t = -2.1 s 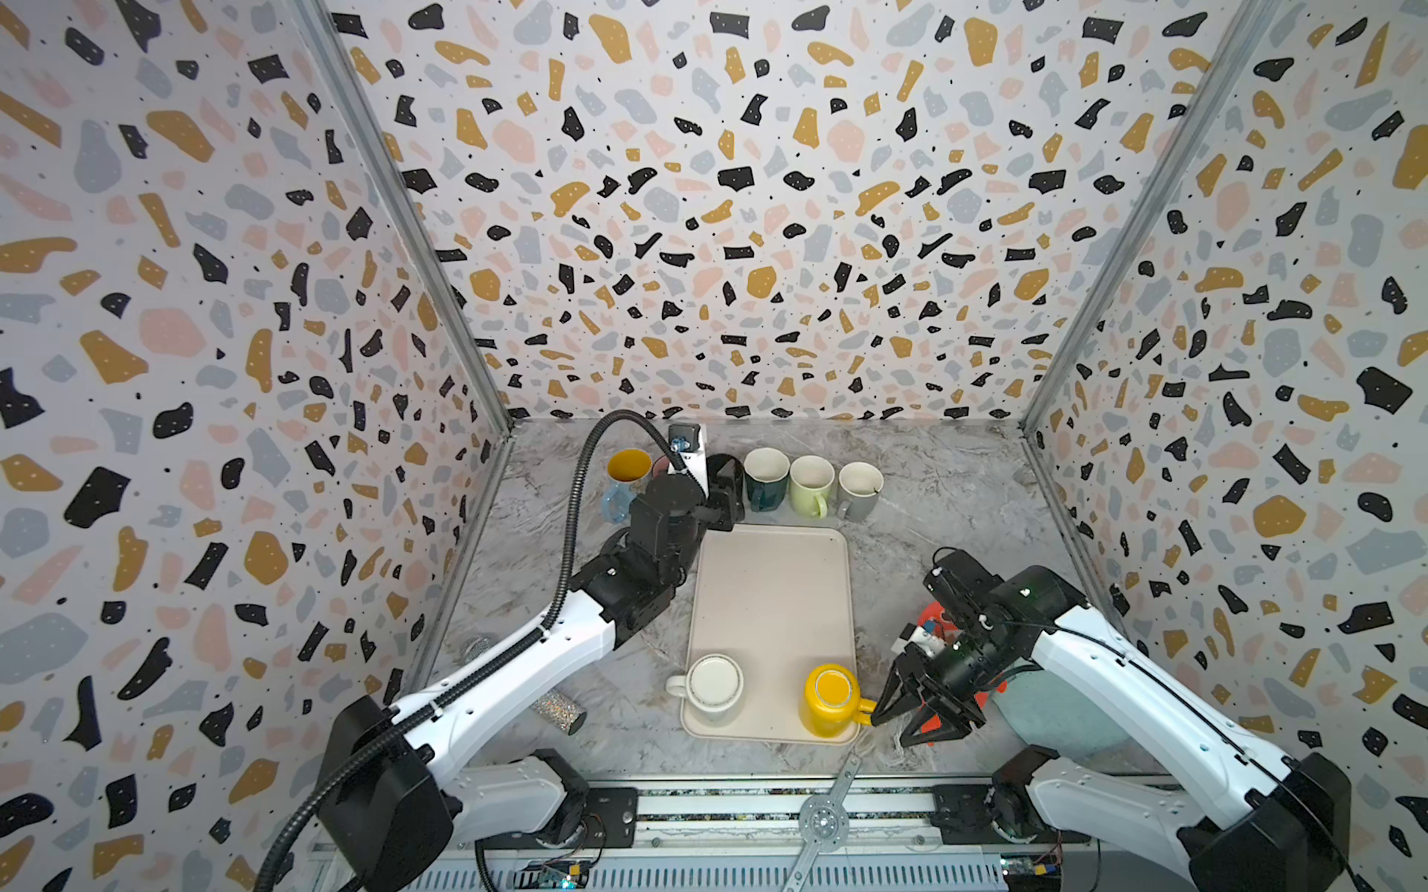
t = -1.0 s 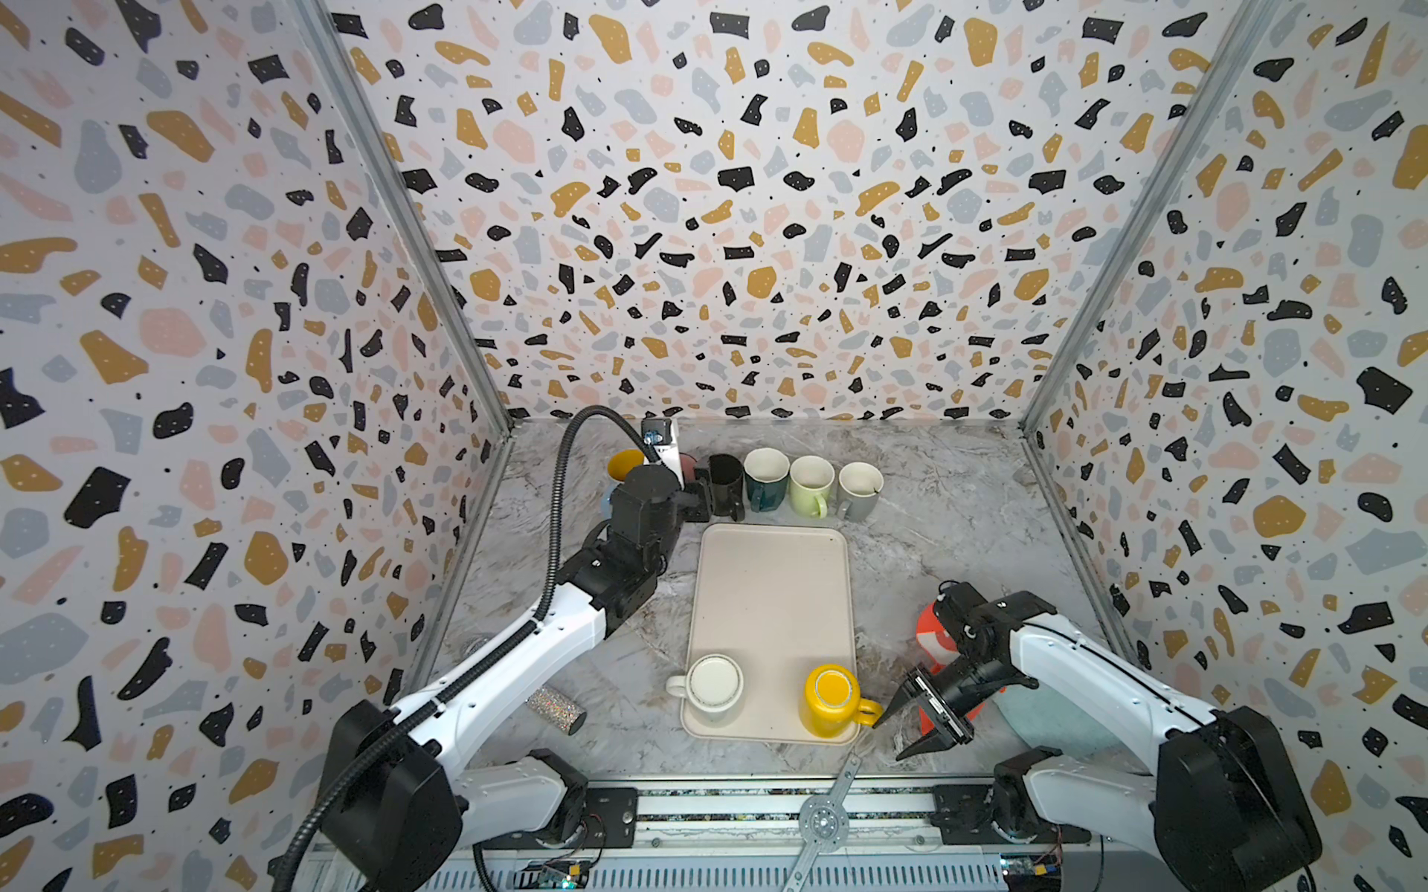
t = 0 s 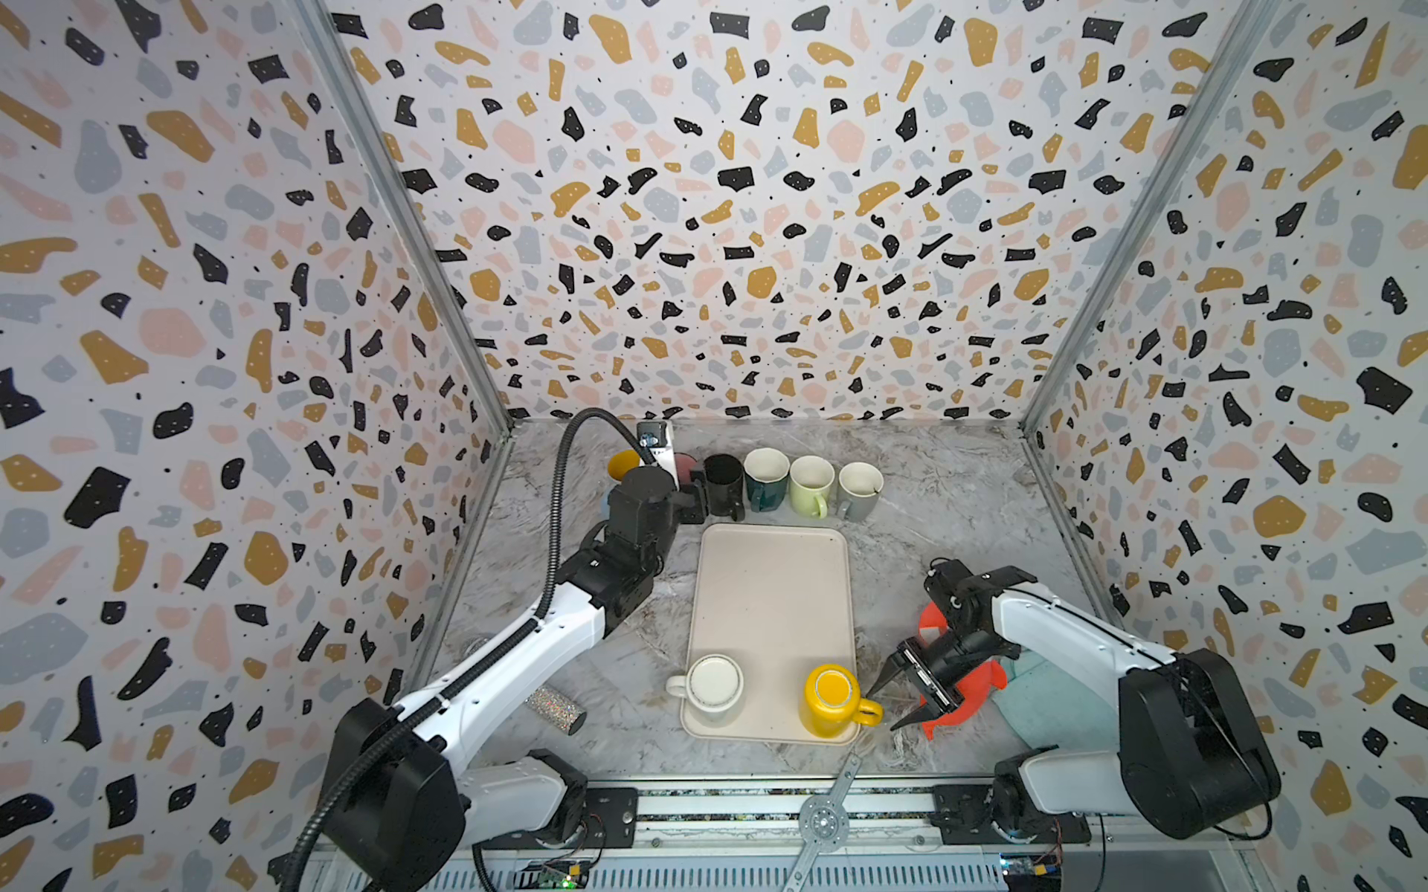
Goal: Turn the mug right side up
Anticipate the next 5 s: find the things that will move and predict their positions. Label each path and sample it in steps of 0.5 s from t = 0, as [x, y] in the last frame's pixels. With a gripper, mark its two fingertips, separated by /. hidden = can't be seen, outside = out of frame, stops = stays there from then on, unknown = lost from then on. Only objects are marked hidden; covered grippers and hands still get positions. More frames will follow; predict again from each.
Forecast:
yellow mug: [832, 698] [823, 697] [809, 692] [794, 686] [785, 683] [777, 679] [773, 675] [770, 673] [774, 678] [785, 648] [785, 610]
robot's left gripper: [663, 462]/[702, 462] [660, 467]/[699, 468] [653, 469]/[695, 469] [651, 469]/[693, 468] [650, 469]/[694, 469] [649, 471]/[693, 471] [647, 471]/[691, 470] [645, 471]/[689, 470] [645, 471]/[689, 470] [645, 468]/[688, 467] [662, 430]/[702, 430]
robot's right gripper: [869, 696]/[890, 726] [855, 694]/[876, 723] [841, 692]/[863, 720] [825, 678]/[847, 706] [814, 665]/[833, 693] [807, 658]/[824, 682] [800, 650]/[814, 671] [794, 650]/[803, 662] [796, 649]/[801, 657] [805, 619]/[810, 626] [798, 583]/[804, 587]

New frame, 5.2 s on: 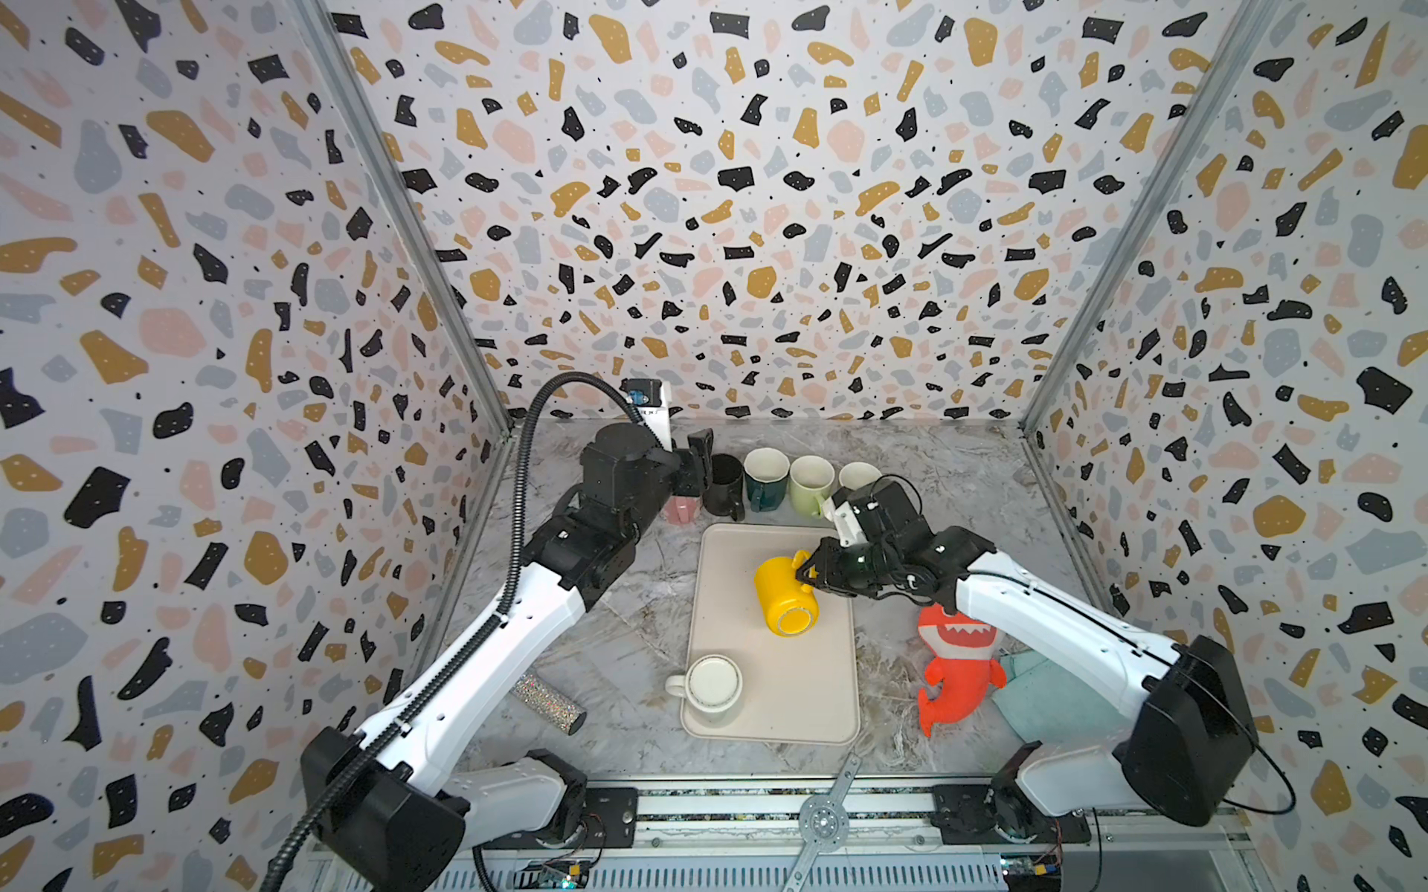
yellow mug: [785, 595] [797, 538] [800, 497] [787, 498] [797, 482] [793, 477] [799, 476] [805, 476] [689, 468] [587, 479] [562, 477]
robot's left gripper: [672, 432]/[711, 434] [739, 440]/[768, 447] [767, 480]/[789, 488] [763, 493]/[786, 501] [755, 489]/[779, 496] [765, 499]/[781, 502] [775, 499]/[778, 500] [777, 501]/[781, 502] [680, 484]/[685, 483] [583, 500]/[589, 499] [562, 496]/[567, 494]
robot's right gripper: [796, 573]/[803, 575] [791, 555]/[798, 549] [800, 508]/[808, 503] [777, 523]/[781, 520] [784, 512]/[789, 509] [780, 508]/[786, 505] [779, 511]/[784, 507] [785, 518]/[807, 504] [855, 497]/[905, 481] [845, 512]/[890, 494] [854, 498]/[897, 482]

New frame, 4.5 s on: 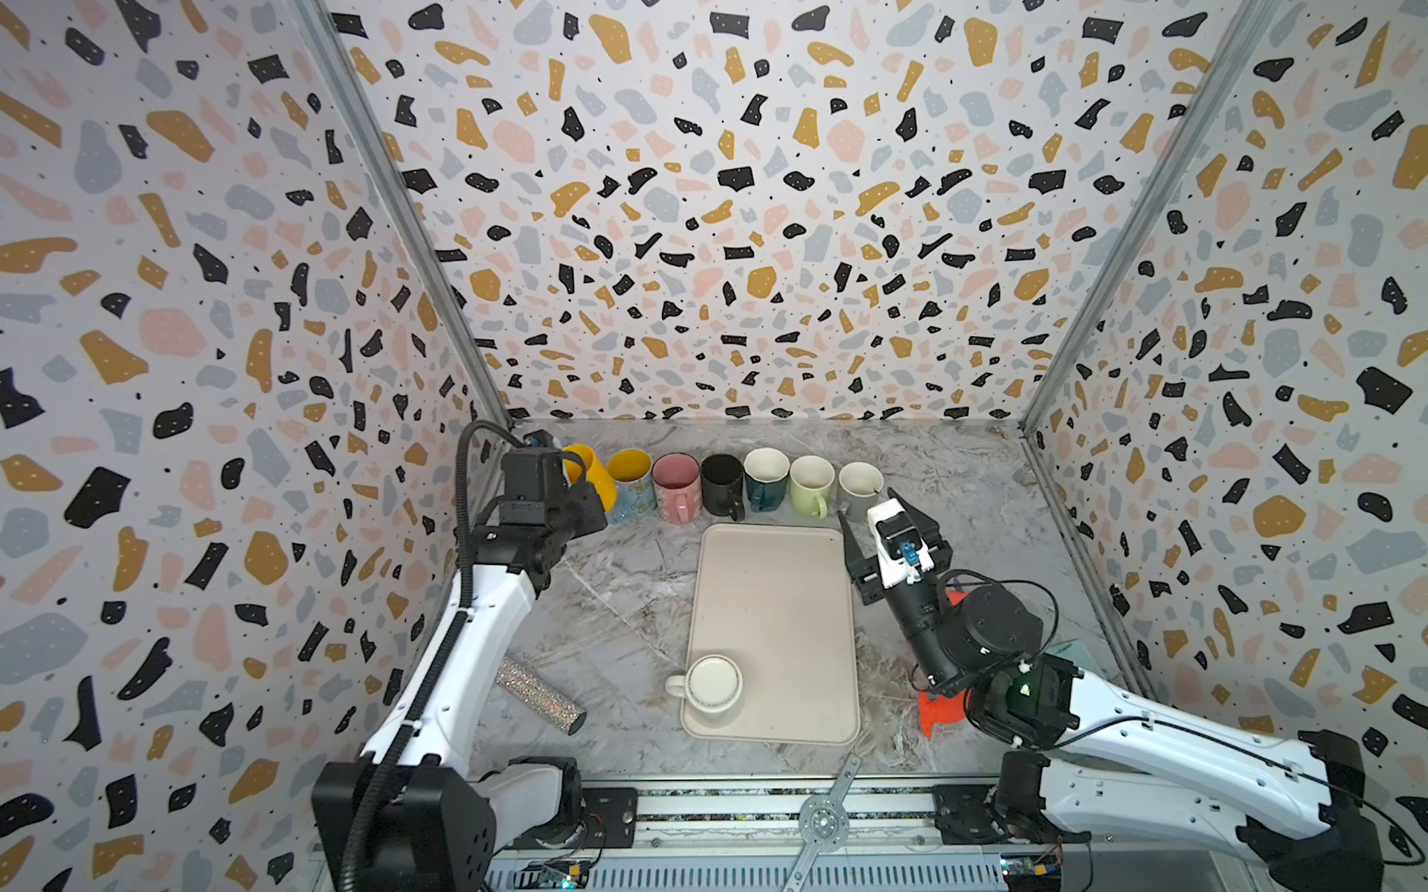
yellow mug: [587, 479] [562, 477] [568, 494] [569, 508] stops
robot's left gripper: [583, 500]/[589, 499] [562, 496]/[567, 494] [571, 497]/[576, 495] [575, 523]/[580, 521] [577, 531]/[581, 529] [582, 532]/[586, 530] [583, 544]/[594, 538] [572, 525]/[590, 515] [631, 580]/[640, 565] [639, 647]/[643, 625] [660, 672]/[663, 652]
robot's right gripper: [845, 512]/[890, 494] [854, 498]/[897, 482] [864, 492]/[906, 478] [863, 493]/[906, 479] [862, 494]/[905, 480] [859, 494]/[903, 480] [858, 495]/[901, 481] [854, 500]/[896, 486] [832, 496]/[872, 483] [830, 492]/[868, 483] [825, 498]/[860, 493]

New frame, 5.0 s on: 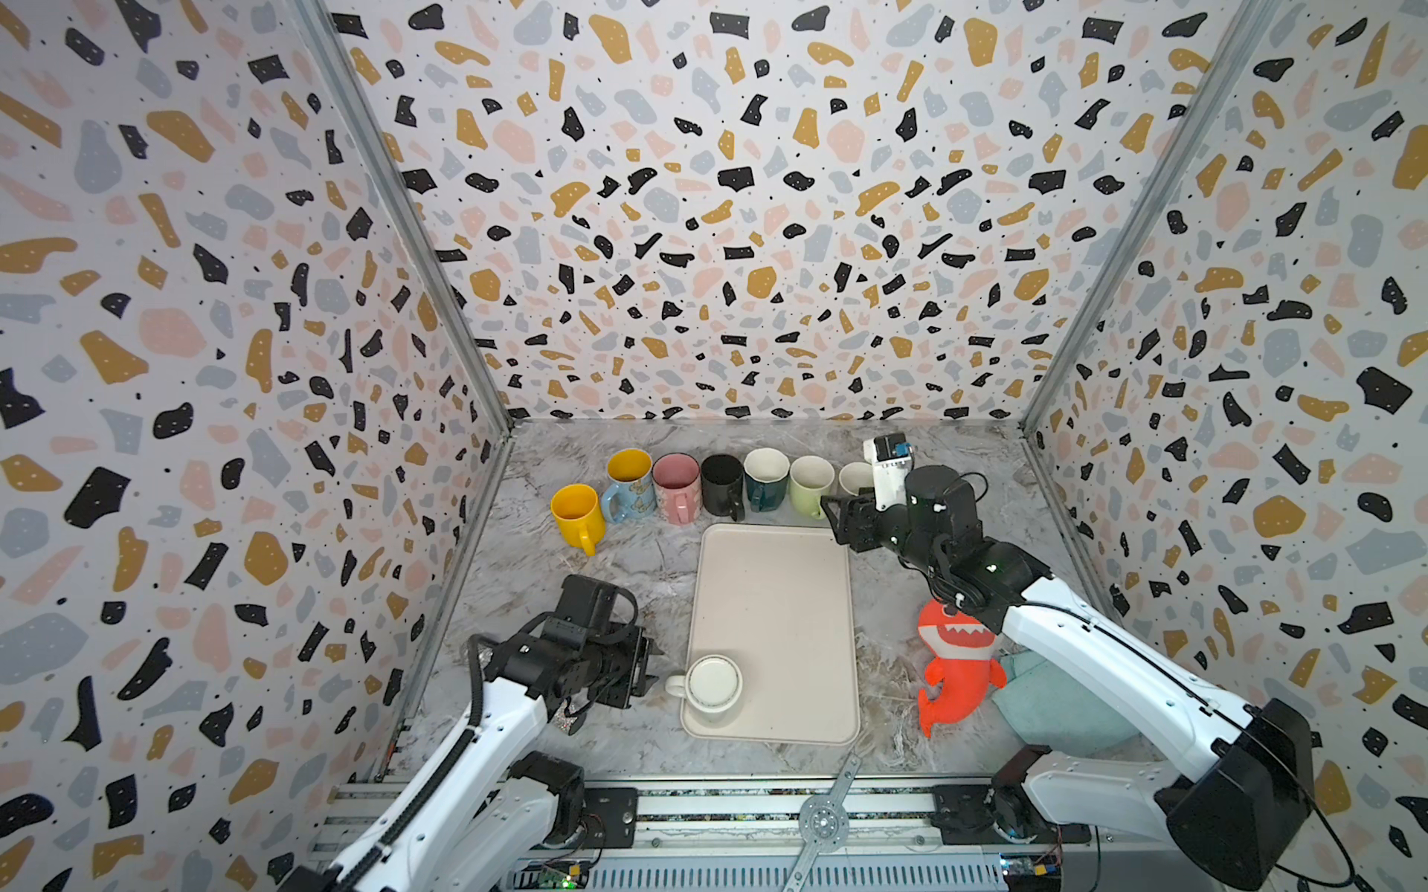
white mug with red interior: [712, 687] [712, 687] [715, 687] [722, 686] [731, 683] [746, 651] [748, 588] [743, 546] [739, 517] [706, 503] [718, 517]
robot's left gripper: [660, 672]/[663, 652] [675, 672]/[679, 654] [674, 690]/[680, 671] [687, 693]/[693, 675] [705, 672]/[707, 665] [724, 639]/[726, 633] [733, 561]/[736, 557] [742, 515]/[747, 515] [732, 518]/[738, 520] [732, 507]/[738, 508] [753, 527]/[757, 529]
robot's right gripper: [825, 498]/[860, 493] [829, 499]/[863, 495] [825, 507]/[857, 504] [825, 509]/[857, 507] [830, 506]/[861, 506] [835, 505]/[864, 506] [841, 509]/[868, 510] [839, 506]/[859, 503] [806, 494]/[825, 485] [772, 487]/[792, 473] [750, 499]/[767, 482]

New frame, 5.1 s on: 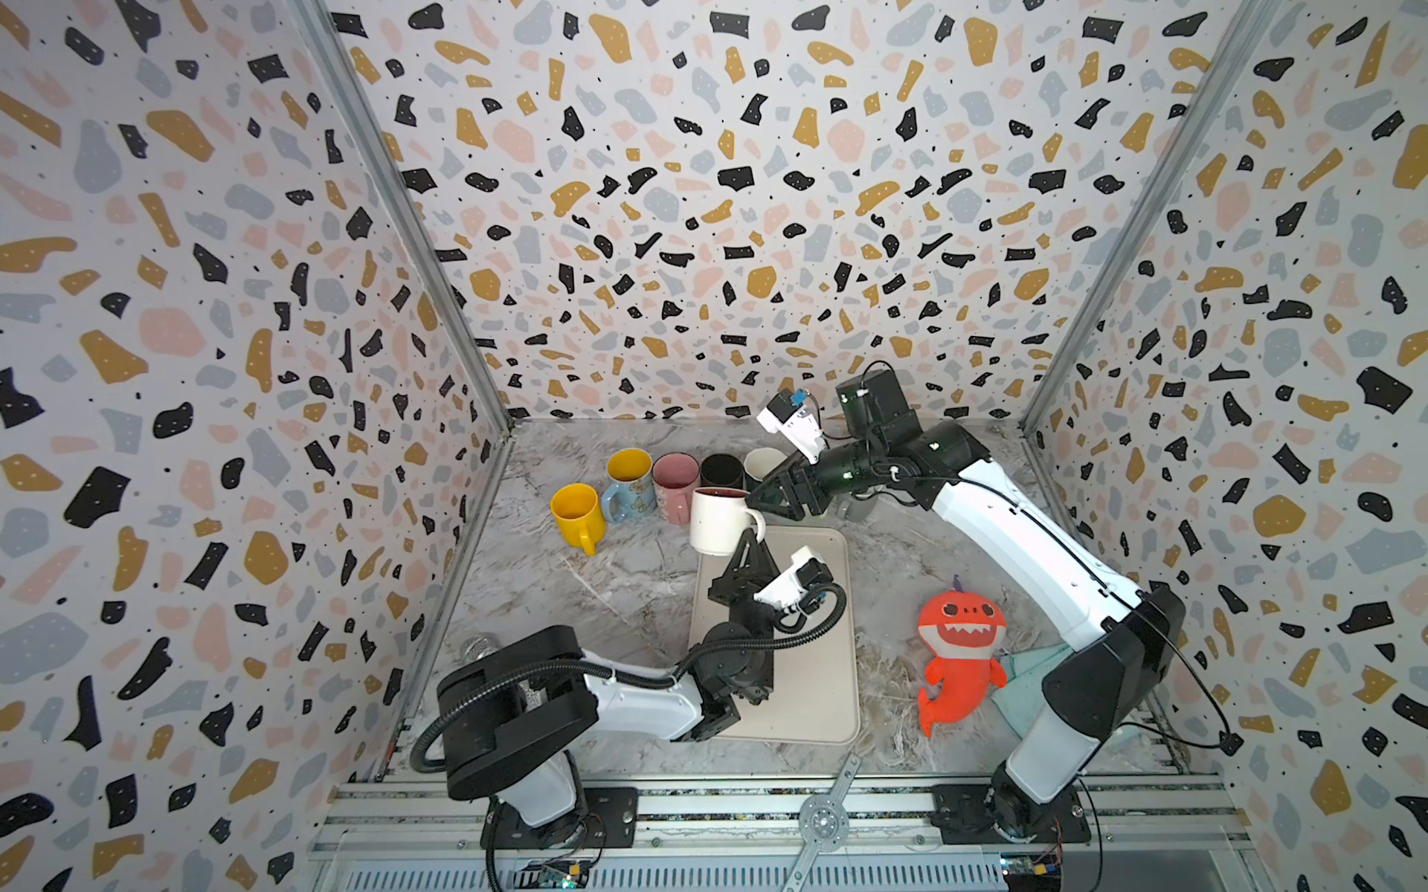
white mug with red interior: [721, 520] [718, 520] [715, 525] [723, 522] [771, 499] [832, 491] [897, 488] [929, 488] [908, 493] stops
robot's left gripper: [756, 532]/[760, 534] [756, 531]/[760, 533] [758, 531]/[761, 533] [759, 530]/[762, 532] [754, 515]/[771, 525] [663, 461]/[703, 461] [593, 433]/[641, 423] [597, 448]/[638, 436] [602, 454]/[642, 441] stops
robot's right gripper: [745, 506]/[762, 488] [747, 527]/[763, 509] [742, 528]/[753, 519] [745, 527]/[749, 524] [783, 502]/[787, 501] [864, 467]/[871, 467] [941, 475]/[948, 476] [936, 488]/[943, 489] [918, 497]/[925, 498] [907, 499]/[916, 500] [899, 509]/[921, 511]

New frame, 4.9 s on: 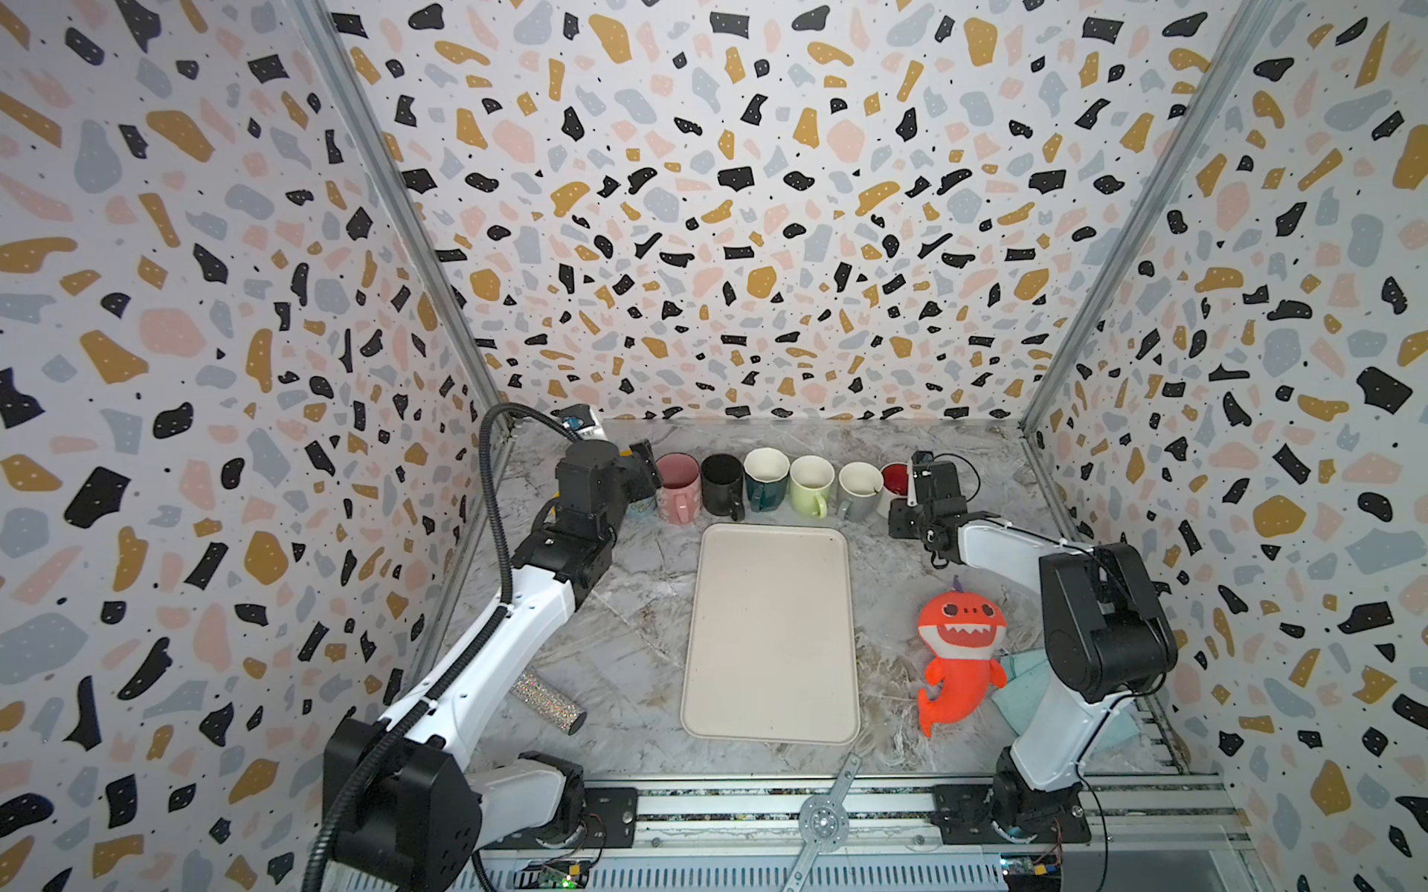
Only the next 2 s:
robot's left gripper: [607, 456]/[646, 443] [530, 492]/[587, 469] [503, 590]/[558, 564] [523, 568]/[578, 548] [522, 568]/[579, 547]
robot's right gripper: [899, 508]/[918, 509] [920, 479]/[975, 483] [931, 545]/[986, 546] stops

